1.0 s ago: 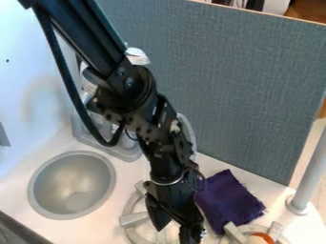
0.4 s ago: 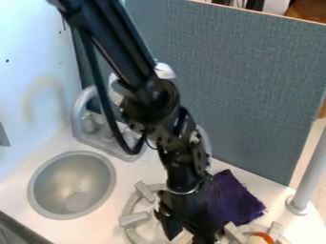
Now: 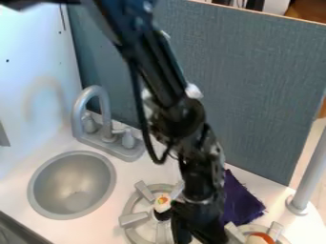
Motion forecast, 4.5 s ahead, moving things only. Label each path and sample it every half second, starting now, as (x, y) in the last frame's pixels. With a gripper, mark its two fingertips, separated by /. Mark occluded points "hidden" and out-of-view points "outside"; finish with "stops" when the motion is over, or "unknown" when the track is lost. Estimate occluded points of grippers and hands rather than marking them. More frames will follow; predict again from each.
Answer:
green toy vegetable: hidden hidden hidden hidden (110, 227) (71, 204) (75, 207) (88, 219) (93, 231) (95, 240)
black robot gripper: (182, 242)/(215, 242) (180, 242)/(209, 242) (177, 242)/(203, 242) (148, 241)/(174, 242) (101, 226)/(126, 233) (60, 202)/(85, 211) (64, 206)/(90, 213) (78, 217)/(104, 223) (87, 214)/(115, 221) (93, 209)/(124, 215)

